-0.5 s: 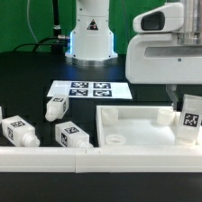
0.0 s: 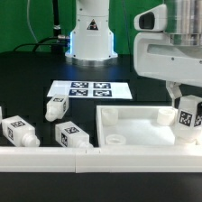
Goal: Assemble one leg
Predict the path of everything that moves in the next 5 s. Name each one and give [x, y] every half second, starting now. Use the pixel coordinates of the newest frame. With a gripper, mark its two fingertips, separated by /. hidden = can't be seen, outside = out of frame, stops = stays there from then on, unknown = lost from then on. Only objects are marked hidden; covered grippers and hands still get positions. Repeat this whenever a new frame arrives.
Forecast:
gripper: [183, 109]/[200, 113] [183, 109]/[196, 114] [177, 109]/outside [170, 112]/outside [176, 112]/outside [179, 108]/[197, 112] [182, 108]/[193, 113] [163, 110]/outside [167, 109]/outside [177, 109]/[200, 110] [179, 108]/[196, 112]

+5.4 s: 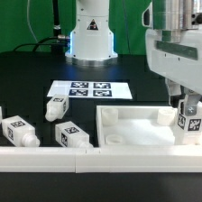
white table leg with tags: [189, 124] [188, 124] [188, 124] [188, 124] [188, 124] [188, 124] [188, 124] [188, 124] [188, 124] [188, 124] [185, 124]
gripper: [179, 107]/[187, 112] [175, 105]/[193, 114] [168, 107]/outside [171, 109]/outside [183, 109]/[200, 112] [187, 108]/[197, 114] [190, 108]/[193, 114] [191, 108]/[191, 114] [190, 101]/[200, 114] [183, 104]/outside [173, 112]/outside

